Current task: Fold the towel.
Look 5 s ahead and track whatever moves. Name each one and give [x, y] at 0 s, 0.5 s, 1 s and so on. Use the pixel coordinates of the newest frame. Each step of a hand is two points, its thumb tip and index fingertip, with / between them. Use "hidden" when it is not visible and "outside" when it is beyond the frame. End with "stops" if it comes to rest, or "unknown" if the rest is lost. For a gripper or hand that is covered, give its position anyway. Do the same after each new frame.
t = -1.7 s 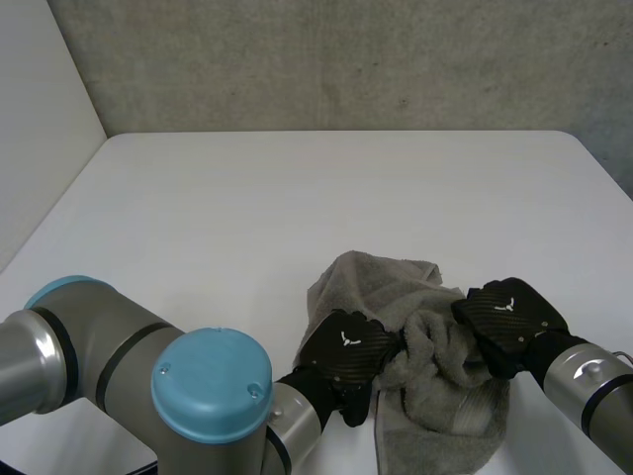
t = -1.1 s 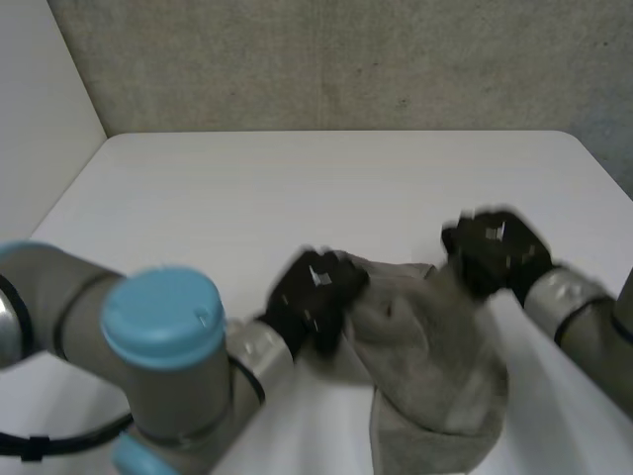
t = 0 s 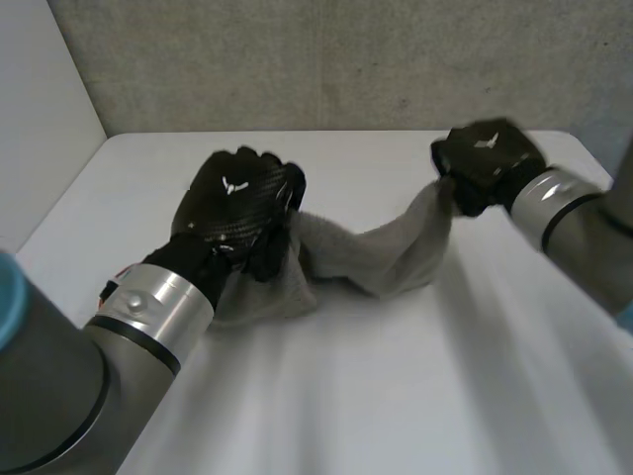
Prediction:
gray towel: [331, 259] [340, 322] [345, 360] [343, 360] [342, 360] [341, 360] [341, 360] [341, 360] [341, 360] [341, 360] [341, 289]
left hand: [281, 247]/[295, 218] [273, 267]/[295, 188] [266, 281]/[292, 179] [258, 290]/[285, 200] [250, 298]/[279, 221] [248, 296]/[274, 234] [248, 298]/[269, 252] [248, 298]/[267, 260] [248, 302]/[267, 261] [248, 300]/[265, 262] [233, 207]/[244, 184]
right hand: [454, 196]/[442, 174] [443, 261]/[424, 239] [438, 305]/[413, 282] [439, 315]/[414, 291] [441, 325]/[416, 301] [440, 330]/[415, 307] [439, 334]/[414, 313] [439, 334]/[414, 314] [439, 335]/[414, 314] [439, 335]/[414, 315] [460, 229]/[436, 204]

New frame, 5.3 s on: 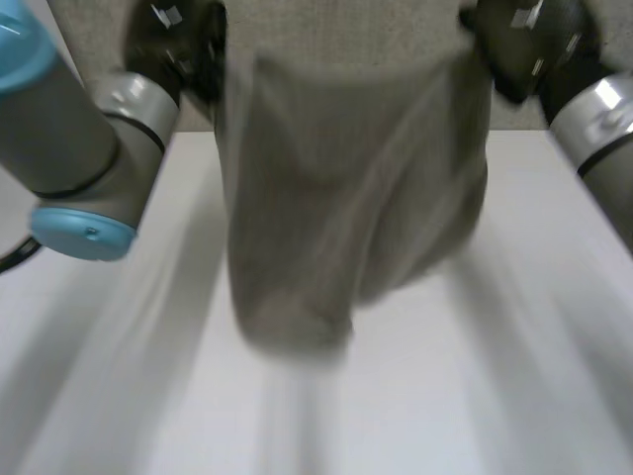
gray towel: [346, 183] [364, 242] [347, 274] [331, 277] [327, 278] [327, 278] [327, 262] [333, 266] [339, 279] [347, 208] [348, 203]
left hand: [213, 94]/[221, 64] [215, 255]/[226, 233] [195, 288]/[204, 266] [158, 270]/[165, 249] [143, 272]/[151, 253] [139, 268]/[145, 250] [120, 235]/[127, 213] [114, 227]/[122, 204] [145, 243]/[155, 222] [155, 143]/[163, 120] [162, 159]/[170, 137]
right hand: [492, 71]/[469, 38] [427, 311]/[408, 286] [466, 362]/[419, 289] [474, 328]/[431, 263] [464, 305]/[415, 253] [426, 287]/[398, 262] [489, 224]/[465, 199] [570, 218]/[545, 197] [561, 253]/[540, 236] [576, 132]/[563, 108] [555, 169]/[542, 148]

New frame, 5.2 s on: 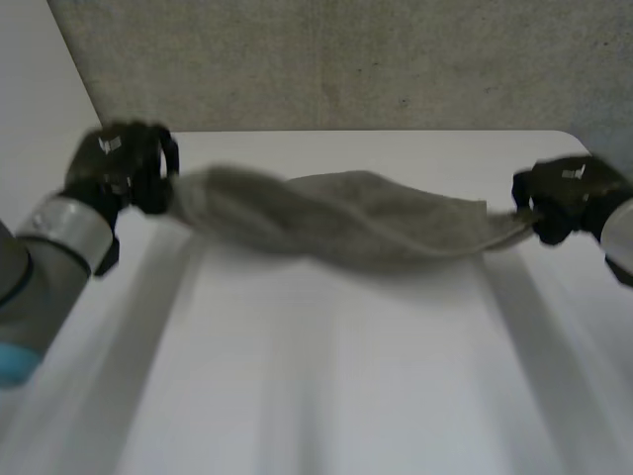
gray towel: [346, 219] [356, 277] [351, 272] [348, 271] [347, 275] [347, 277] [355, 278] [419, 287] [413, 290] [376, 293] [361, 294]
left hand: [163, 196]/[173, 175] [117, 240]/[127, 219] [145, 236]/[153, 216] [165, 237]/[175, 206] [176, 248]/[189, 186] [171, 276]/[190, 209] [160, 313]/[180, 264] [167, 323]/[184, 269] [159, 289]/[175, 230] [194, 279]/[213, 218] [283, 289]/[304, 229]
right hand: [538, 226]/[522, 208] [598, 230]/[579, 206] [577, 233]/[561, 211] [565, 236]/[551, 205] [569, 241]/[552, 179] [558, 286]/[541, 220] [557, 329]/[542, 291] outside [372, 224]/[348, 203] [360, 264]/[315, 206] [415, 315]/[371, 245]

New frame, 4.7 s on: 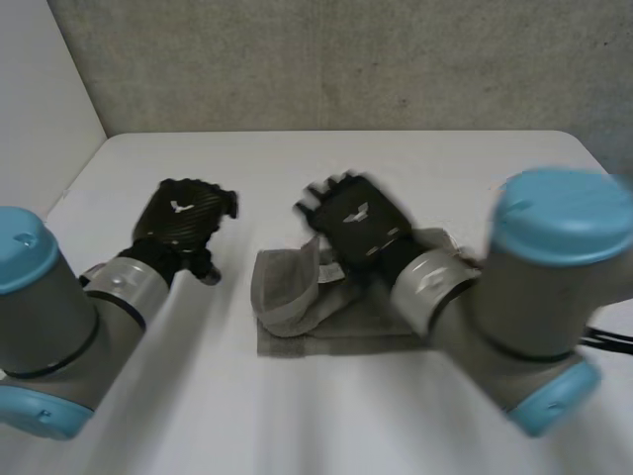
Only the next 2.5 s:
gray towel: [361, 294] [361, 294] [374, 297] [323, 299] [315, 303] [318, 308]
left hand: [213, 279]/[233, 217] [329, 295]/[351, 237] [267, 301]/[284, 242] [214, 284]/[224, 222] [231, 309]/[243, 244] [265, 345]/[280, 276]
right hand: [354, 284]/[298, 208] [455, 336]/[420, 269] [462, 326]/[448, 300] [304, 363]/[277, 349] [311, 362]/[280, 326] [359, 351]/[327, 285]

